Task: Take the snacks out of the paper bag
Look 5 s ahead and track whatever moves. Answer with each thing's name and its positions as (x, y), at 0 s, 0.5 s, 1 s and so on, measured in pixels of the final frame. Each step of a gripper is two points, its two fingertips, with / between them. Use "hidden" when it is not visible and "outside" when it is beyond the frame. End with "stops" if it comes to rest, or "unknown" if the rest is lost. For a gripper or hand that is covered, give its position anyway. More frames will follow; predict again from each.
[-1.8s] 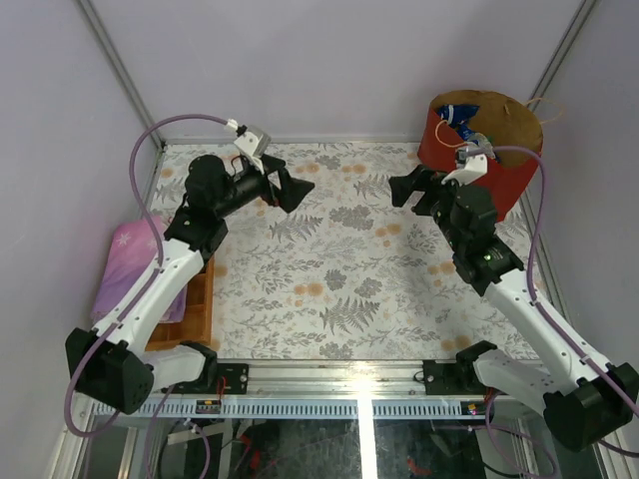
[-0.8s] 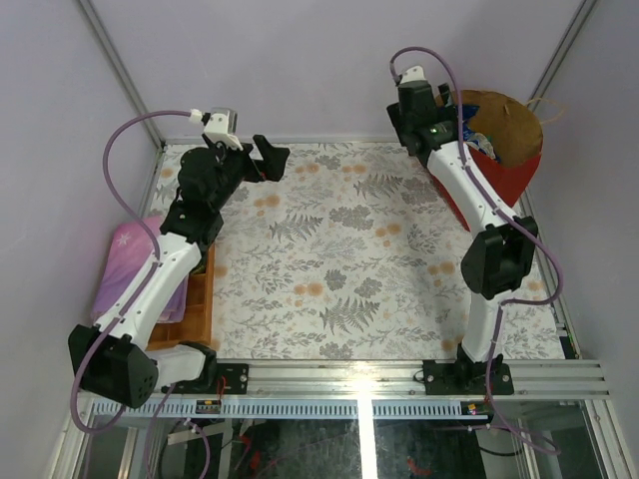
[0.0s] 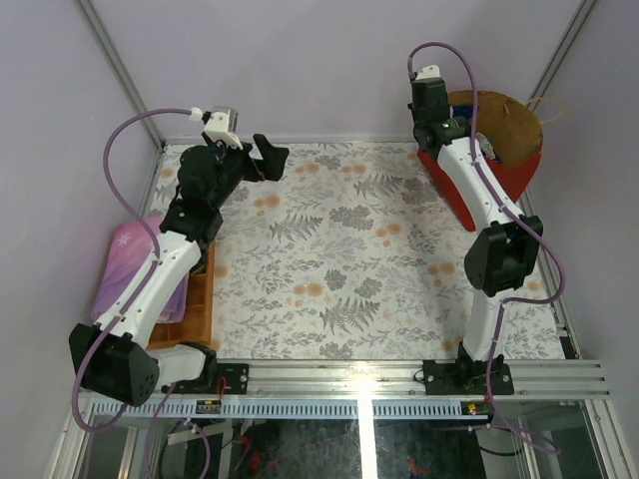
red paper bag: (480, 155) (460, 162) (413, 189) (366, 217) (356, 237) (351, 245) (351, 245) (351, 246) (348, 240) (350, 217) (366, 196)
blue chip bag: (460, 124) (444, 138) (392, 175) (340, 213) (324, 246) (318, 259) (318, 259) (317, 259) (314, 255) (314, 233) (328, 209)
green Fox's candy bag: (481, 146) (466, 153) (413, 175) (358, 197) hidden hidden hidden hidden hidden hidden (345, 187)
robot's left gripper: (255, 146)/(287, 149) (232, 147)/(266, 144) (204, 154)/(237, 143) (200, 155)/(233, 143) (235, 165)/(265, 161) (244, 162)/(271, 156) (250, 172)/(274, 163) (253, 177)/(277, 168) (254, 178)/(278, 169) (255, 177)/(278, 168) (292, 170)/(312, 179)
robot's right gripper: (436, 127)/(436, 127) (385, 141)/(385, 141) (322, 200)/(322, 200) (310, 277)/(310, 277) (309, 309)/(321, 293) (297, 334)/(303, 297) (338, 277)/(362, 238) (334, 261)/(353, 233) (340, 240)/(341, 239) (348, 211)/(348, 211) (377, 170)/(377, 170)

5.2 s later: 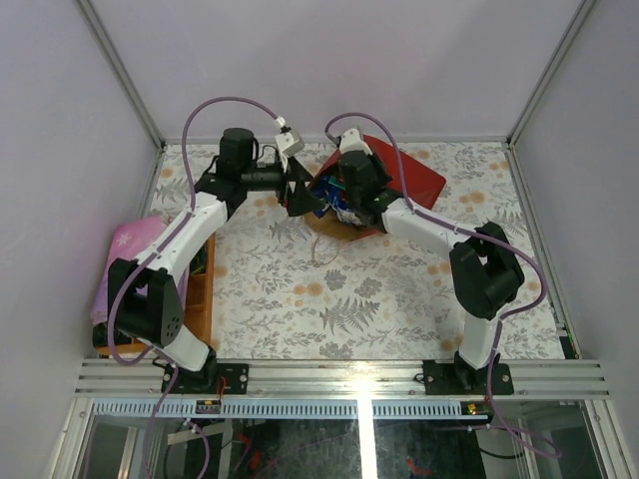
blue chip bag: (335, 200) (347, 200) (349, 201) (357, 205) (358, 206) (359, 208) (332, 219) (310, 241) (304, 244) (298, 246) (281, 239)
green Fox's candy bag: (345, 187) (356, 184) (356, 184) (359, 185) (359, 188) (357, 191) (350, 204) (346, 212) stops
orange snack packet: hidden hidden hidden hidden hidden (385, 216) (378, 227) (372, 228) hidden hidden hidden
robot's left gripper: (315, 180)/(325, 204) (319, 200)/(339, 213) (326, 197)/(349, 194) (339, 211)/(354, 203) (345, 216)/(356, 209) (350, 211)/(350, 211) (329, 216)/(329, 216) (310, 234)/(310, 234) (303, 244)/(303, 244) (301, 247)/(301, 247) (283, 230)/(283, 230)
robot's right gripper: (385, 163)/(385, 163) (397, 154)/(397, 154) (396, 155)/(396, 155) (396, 158)/(401, 157) (378, 166)/(413, 159) (350, 161)/(388, 145) (348, 185)/(383, 168) (341, 269)/(355, 254) (330, 275)/(341, 263) (315, 261)/(316, 259) (287, 250)/(287, 250)

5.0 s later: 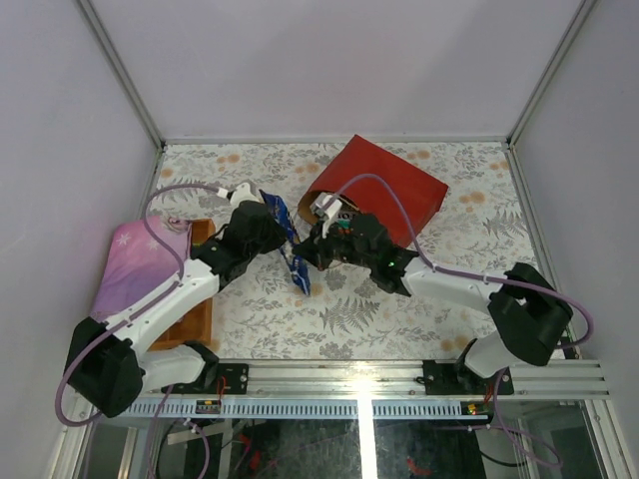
blue chip bag: (285, 242) (233, 207) (272, 268) (272, 260) (275, 258) (273, 261) (272, 263) (270, 255) (254, 214) (221, 180) (219, 179)
robot's left gripper: (287, 232)/(287, 232) (236, 200)/(236, 200) (242, 222)/(275, 212) (238, 244)/(269, 231) (231, 196)/(255, 184) (244, 185)/(258, 190) (266, 217)/(274, 221) (267, 216)/(267, 216) (215, 168)/(215, 168) (157, 181)/(180, 163) (240, 176)/(261, 170)
robot's right gripper: (293, 251)/(293, 251) (239, 227)/(239, 227) (310, 295)/(310, 295) (322, 275)/(322, 275) (324, 276)/(324, 276) (314, 290)/(315, 289) (307, 294)/(308, 294) (306, 297)/(310, 294) (301, 295)/(319, 276) (302, 298)/(320, 280) (301, 299)/(319, 282)

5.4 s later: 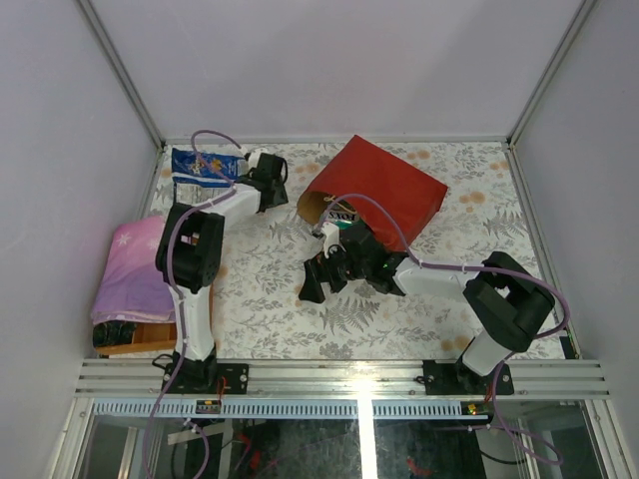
blue chip bag: (218, 179) (218, 179) (216, 179) (230, 180) (246, 182) (260, 188) (259, 187) (249, 187) (205, 192) (207, 192) (211, 191)
robot's left gripper: (261, 204)/(278, 199) (267, 192)/(282, 187) (265, 191)/(268, 190) (258, 191)/(258, 191) (247, 157)/(247, 157) (248, 163)/(278, 161) (259, 206)/(259, 206) (236, 202)/(236, 202) (199, 206)/(217, 184) (241, 204)/(259, 184) (237, 179)/(255, 160)

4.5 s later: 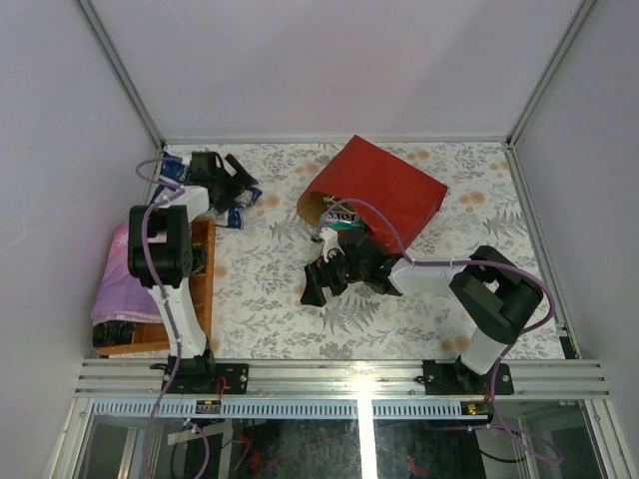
blue chip bag: (207, 192) (211, 191) (213, 191) (213, 191) (213, 191) (211, 189) (207, 186) (204, 182) stops
robot's left gripper: (239, 200)/(257, 181) (240, 183)/(257, 163) (186, 160)/(201, 138) (187, 166)/(200, 144) (182, 151)/(206, 133) (190, 192)/(220, 185) (195, 193)/(224, 189) (187, 183)/(215, 176) (189, 150)/(220, 141) (250, 163)/(273, 176) (305, 198)/(321, 214)
robot's right gripper: (302, 301)/(320, 286) (303, 302)/(321, 286) (304, 303)/(322, 286) (306, 304)/(324, 288) (306, 304)/(324, 287) (306, 304)/(324, 288) (306, 305)/(324, 288) (307, 305)/(324, 288) (307, 301)/(324, 283) (325, 246)/(349, 221) (333, 207)/(359, 189)

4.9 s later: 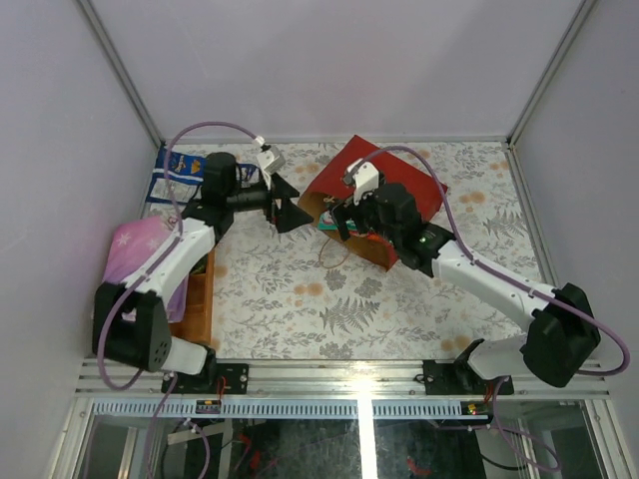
orange snack packet: (371, 229) (371, 229) (371, 229) (375, 226) (377, 224) (381, 224) stops
robot's left gripper: (304, 196)/(315, 218) (296, 214)/(322, 217) (306, 207)/(333, 207) (321, 207)/(347, 208) (320, 218)/(342, 216) (324, 223)/(337, 221) (331, 230)/(331, 230) (320, 234)/(320, 234) (263, 273)/(279, 269) (298, 262)/(318, 252) (328, 248)/(337, 238)
robot's right gripper: (333, 217)/(362, 196) (347, 188)/(347, 188) (355, 172)/(355, 172) (376, 165)/(376, 165) (371, 166)/(371, 166) (369, 167)/(369, 167) stops

